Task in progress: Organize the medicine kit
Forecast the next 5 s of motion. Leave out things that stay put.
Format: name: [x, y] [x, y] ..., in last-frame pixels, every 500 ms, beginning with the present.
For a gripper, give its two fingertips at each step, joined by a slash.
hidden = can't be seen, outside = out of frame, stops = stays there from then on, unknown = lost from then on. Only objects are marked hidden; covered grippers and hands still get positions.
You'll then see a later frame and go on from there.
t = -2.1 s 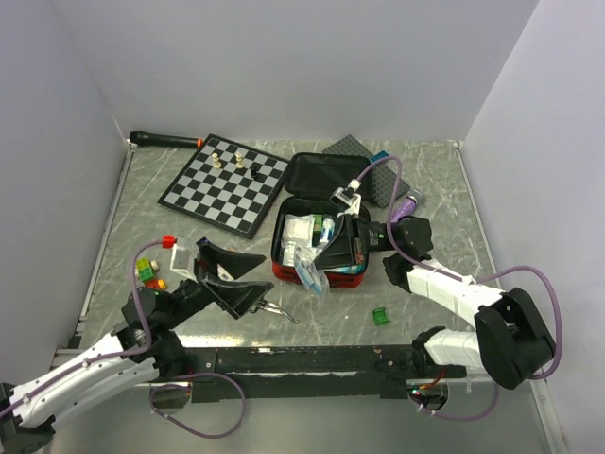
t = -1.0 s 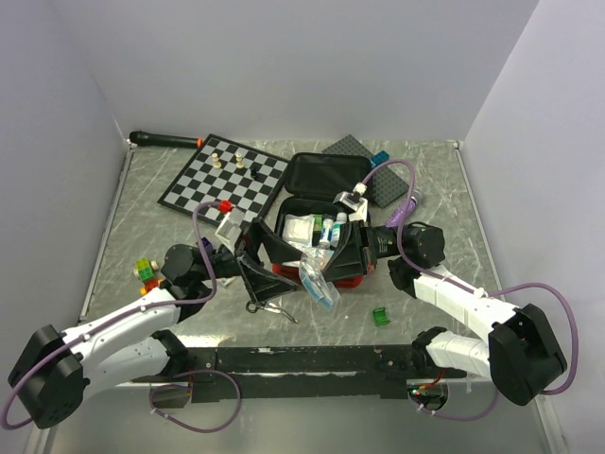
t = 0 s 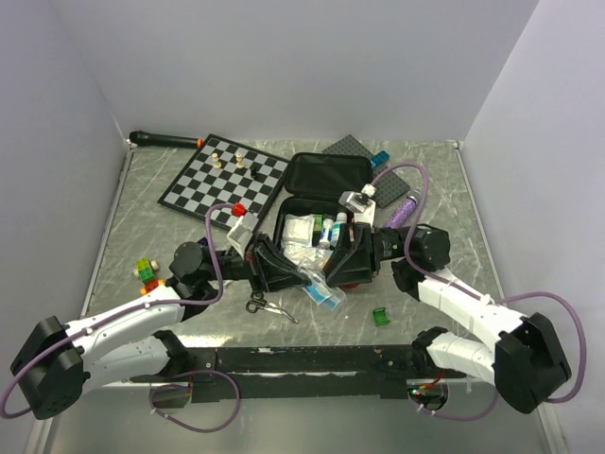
clear bag of blue wipes: [320, 287] [313, 271] [310, 261] [307, 256] [305, 260] [302, 259] [301, 259] stops
robot's left gripper: [310, 279]/[310, 279] [299, 268]/[299, 268] [304, 246]/[304, 246] [298, 249]/[298, 249] [284, 250]/[306, 250] [294, 237]/[303, 237] [304, 253]/[308, 254] [301, 256]/[313, 258] [273, 221]/[298, 221] [212, 261]/[230, 248] [202, 267]/[218, 252]
robot's right gripper: [326, 282]/[317, 277] [324, 236]/[332, 226] [343, 239]/[362, 236] [346, 250]/[365, 245] [345, 253]/[365, 248] [343, 255]/[362, 250] [343, 256]/[363, 251] [343, 256]/[362, 252] [327, 275]/[346, 265] [292, 312]/[306, 294] [274, 313]/[284, 295]

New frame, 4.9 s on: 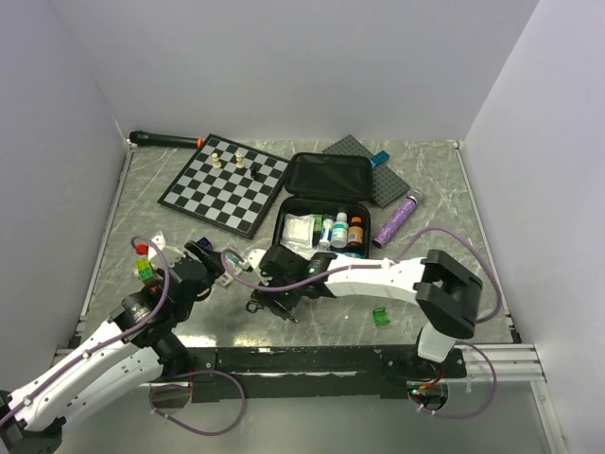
robot's left gripper: [204, 268]/[221, 254] [198, 269]/[213, 254] [197, 270]/[212, 256] [197, 272]/[213, 258] [196, 273]/[212, 258] [196, 272]/[212, 258] [197, 273]/[213, 259] [199, 272]/[215, 257] [205, 268]/[221, 254] [215, 262]/[232, 250] [217, 264]/[235, 252]
robot's right gripper: [275, 312]/[286, 293] [275, 315]/[283, 301] [276, 313]/[282, 301] [275, 317]/[281, 306] [276, 316]/[279, 311] [278, 315]/[280, 311] [288, 317]/[290, 313] [293, 311]/[295, 307] [310, 268]/[313, 264] [325, 240]/[328, 237] [319, 254]/[327, 241]

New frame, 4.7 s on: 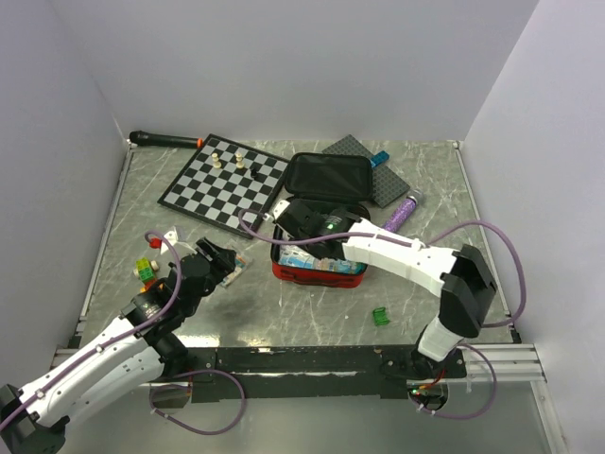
red medicine kit case: [322, 220] [322, 220] [322, 220] [322, 220] [322, 220] [322, 223] [320, 227] [316, 234] [317, 239] [318, 237] [319, 230]
clear bag of blue wipes: [299, 255] [299, 255] [299, 255] [299, 255] [299, 255] [298, 258] [294, 263] [288, 269] [283, 271] stops
black-handled scissors: hidden [310, 253] [310, 253] [310, 253] [310, 253] [309, 255] [306, 259] [300, 264] [294, 268] stops
robot's left gripper: [216, 263]/[233, 251] [218, 264]/[235, 253] [234, 267]/[253, 258] [243, 270]/[263, 262] [246, 271]/[267, 264] [235, 274]/[254, 263] [255, 275]/[274, 266] [262, 271]/[266, 269] [258, 266]/[259, 266] [256, 259]/[257, 259] [256, 260]/[257, 260]
robot's right gripper: [323, 243]/[325, 240] [320, 250]/[334, 230] [360, 219]/[384, 217] [359, 236]/[369, 236] [364, 240]/[384, 242] [364, 251]/[368, 251] [354, 261]/[357, 261] [342, 269]/[362, 272] [356, 228]/[380, 238] [351, 220]/[370, 235] [346, 201]/[362, 214]

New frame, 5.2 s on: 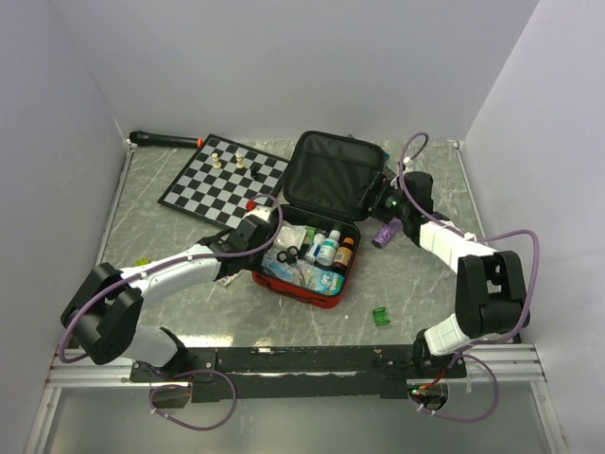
red medicine kit case: [320, 220] [329, 219] [337, 217] [344, 219] [350, 221] [353, 220] [352, 219] [353, 218] [356, 222] [352, 218] [344, 213]
clear bag of blue wipes: [282, 268] [287, 263] [292, 258] [294, 250] [294, 243] [294, 242] [296, 239] [299, 227] [293, 222] stops
black-handled scissors: [291, 264] [297, 261] [303, 258] [306, 253] [307, 249] [307, 249] [308, 246] [309, 235] [301, 230] stops
robot's left gripper: [256, 260]/[257, 260] [256, 259]/[257, 260] [265, 247]/[266, 248] [279, 226]/[282, 227] [254, 215]/[278, 216] [259, 253]/[282, 248] [267, 259]/[286, 254] [267, 237]/[280, 234] [252, 223]/[269, 219] [222, 251]/[243, 241] [232, 239]/[250, 227]
robot's right gripper: [347, 197]/[365, 208] [356, 171]/[365, 174] [377, 189]/[382, 190] [392, 213]/[397, 215] [390, 227]/[398, 230] [381, 229]/[399, 236] [379, 230]/[396, 236] [376, 241]/[393, 245] [373, 244]/[397, 252] [373, 229]/[398, 237] [375, 192]/[400, 201]

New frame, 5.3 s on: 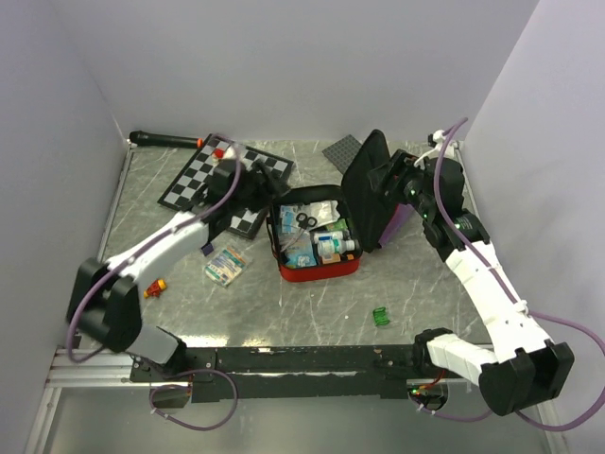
red medicine kit case: [336, 211] [325, 212] [320, 214] [318, 215] stops
robot's left gripper: [274, 198]/[291, 187] [315, 193]/[333, 185] [322, 181]/[342, 173] [321, 183]/[343, 177] [323, 184]/[345, 179] [316, 187]/[333, 184] [309, 187]/[325, 185] [300, 184]/[320, 181] [285, 192]/[307, 187] [226, 254]/[247, 247] [229, 265]/[255, 259]
robot's right gripper: [369, 172]/[391, 180] [353, 191]/[373, 195] [341, 201]/[363, 202] [331, 205]/[354, 204] [329, 206]/[352, 205] [335, 204]/[360, 203] [336, 203]/[362, 202] [336, 194]/[360, 191] [329, 201]/[354, 197] [328, 204]/[354, 199] [328, 208]/[354, 203]

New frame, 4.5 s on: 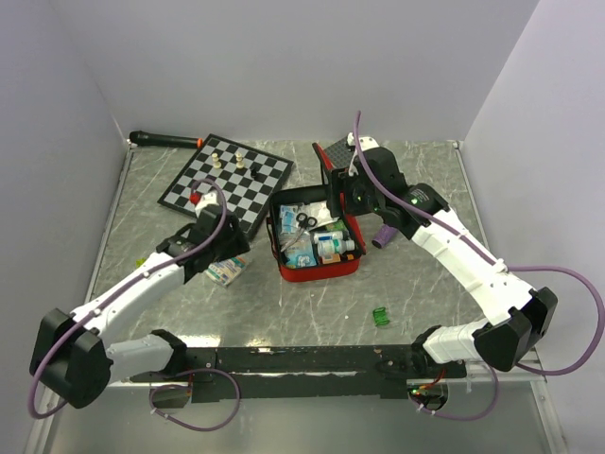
red medicine kit case: [317, 218] [317, 218] [317, 218] [317, 218] [317, 218] [320, 215] [324, 215] [328, 216] [332, 217] stops
clear bag of bandages: [227, 265] [227, 265] [225, 266] [225, 265] [249, 243] [263, 208] [289, 188] [321, 173] [353, 158] [365, 154] [370, 153]
robot's left gripper: [227, 250]/[247, 243] [228, 266]/[254, 260] [233, 263]/[250, 259] [242, 261]/[242, 261] [249, 241]/[249, 241] [258, 211]/[258, 211] [298, 164]/[298, 164] [341, 151]/[341, 151] [361, 152]/[361, 152] [376, 156]/[376, 156] [376, 150]/[376, 150]
robot's right gripper: [328, 204]/[354, 199] [328, 208]/[354, 203] [330, 208]/[356, 203] [330, 208]/[356, 203] [331, 208]/[358, 203] [343, 209]/[370, 206] [354, 210]/[379, 212] [359, 209]/[385, 213] stops

